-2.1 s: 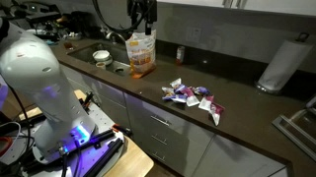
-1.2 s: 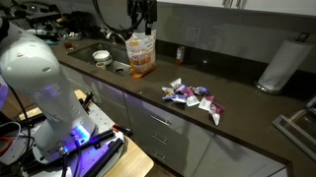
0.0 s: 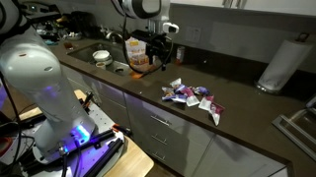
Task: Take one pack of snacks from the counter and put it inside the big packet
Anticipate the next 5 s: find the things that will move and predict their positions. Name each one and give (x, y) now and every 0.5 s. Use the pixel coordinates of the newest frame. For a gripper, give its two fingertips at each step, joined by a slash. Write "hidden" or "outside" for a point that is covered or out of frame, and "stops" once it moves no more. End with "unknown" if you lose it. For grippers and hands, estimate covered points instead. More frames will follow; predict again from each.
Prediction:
black robot gripper: (151, 64)/(163, 70) (154, 74)/(166, 79) (157, 84)/(168, 88) (160, 91)/(170, 94) (158, 86)/(166, 88) (157, 80)/(162, 81) (153, 82)/(163, 83) (156, 85)/(169, 86) (160, 88)/(171, 89) (163, 91)/(172, 92) (164, 89)/(170, 90)

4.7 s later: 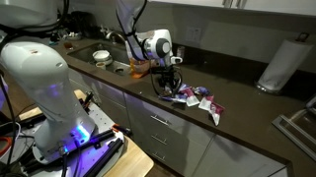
blue and white snack pack: (167, 93) (164, 88) (159, 81) (148, 69) (136, 54) (134, 45) (135, 39) (135, 36) (134, 36) (133, 36) hidden
black robot gripper: (164, 92)/(172, 93) (164, 87)/(169, 88) (161, 80)/(164, 81) (151, 68)/(154, 69) (140, 54)/(143, 55) (138, 45)/(141, 46) (139, 39)/(142, 40) (137, 36)/(141, 36) (133, 33)/(139, 34) (129, 31)/(138, 31) (128, 34)/(142, 33)

